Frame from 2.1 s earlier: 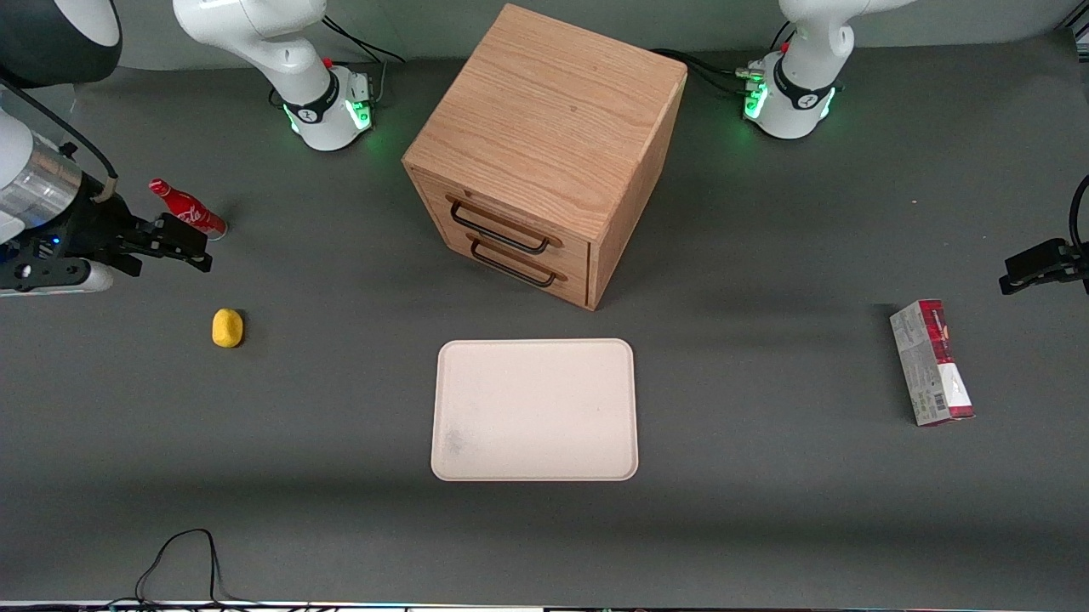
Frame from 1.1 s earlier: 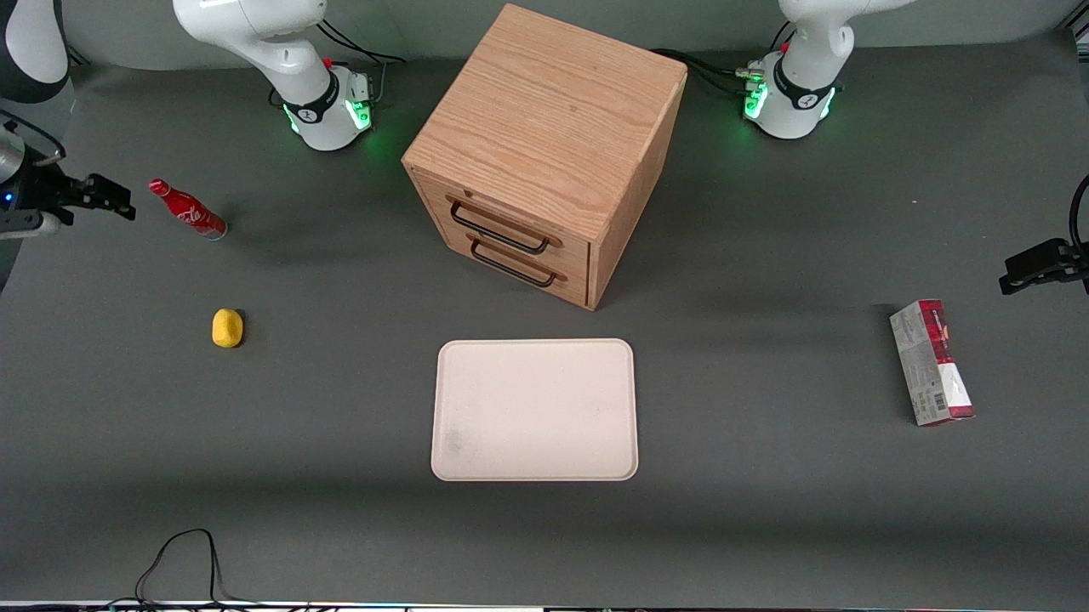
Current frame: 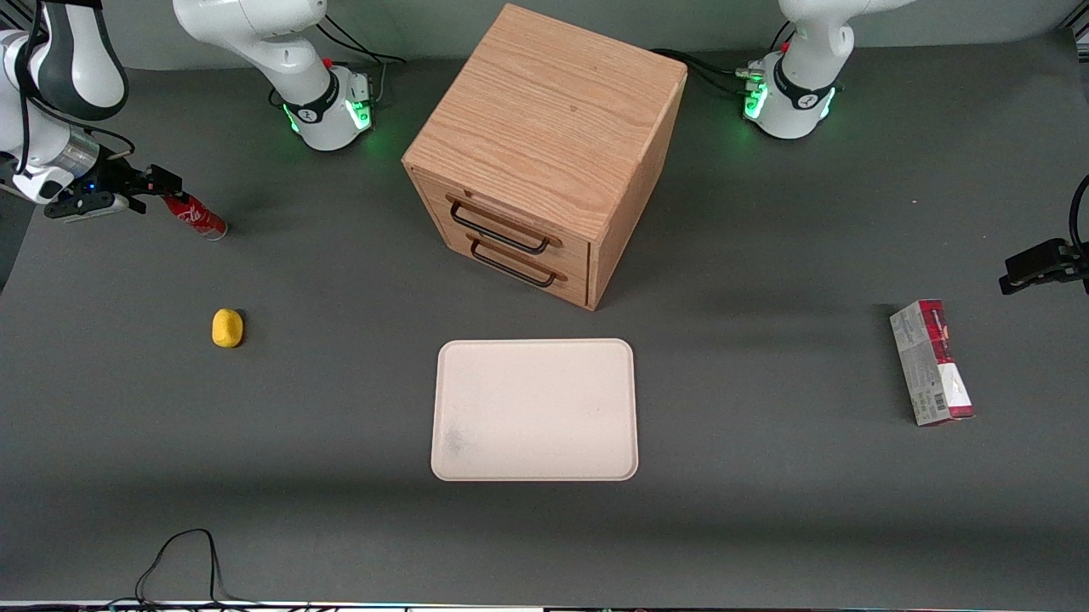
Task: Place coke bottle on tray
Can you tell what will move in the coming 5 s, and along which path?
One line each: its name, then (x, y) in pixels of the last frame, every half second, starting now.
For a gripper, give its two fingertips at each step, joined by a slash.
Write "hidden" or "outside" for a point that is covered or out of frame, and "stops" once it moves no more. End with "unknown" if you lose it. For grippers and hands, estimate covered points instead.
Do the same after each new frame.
gripper: (145, 209)/(185, 200) (151, 205)/(187, 197) (166, 202)/(185, 198) (178, 198)/(179, 198) (172, 199)/(181, 197) (131, 201)/(170, 192) (62, 164)/(121, 150) (51, 126)/(116, 114) (102, 164)/(154, 160) (124, 172)/(166, 167) (128, 183)/(171, 176)

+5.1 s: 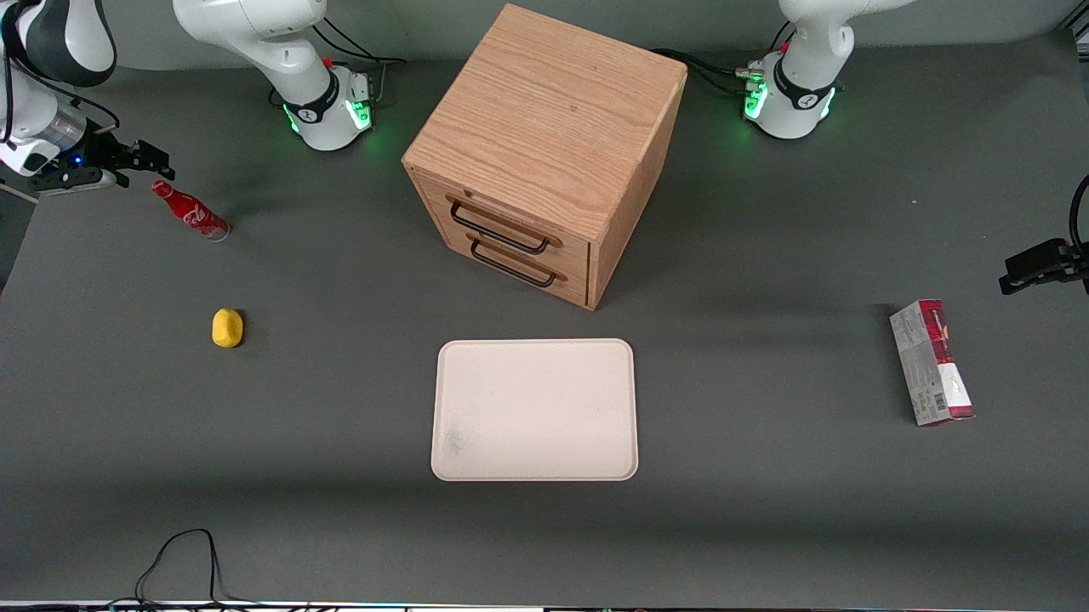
red coke bottle: (192, 211) (192, 211) (194, 213) (201, 223) (209, 241) (251, 293) (343, 360) (416, 415) (449, 445) stops
gripper: (128, 183)/(171, 177) (137, 193)/(178, 187) (157, 195)/(176, 192) (168, 201)/(182, 198) (165, 214)/(181, 210) (208, 268)/(229, 263) (310, 338)/(331, 329) (405, 411)/(422, 402) (422, 430)/(438, 422) (413, 440)/(450, 424) (338, 439)/(395, 422)

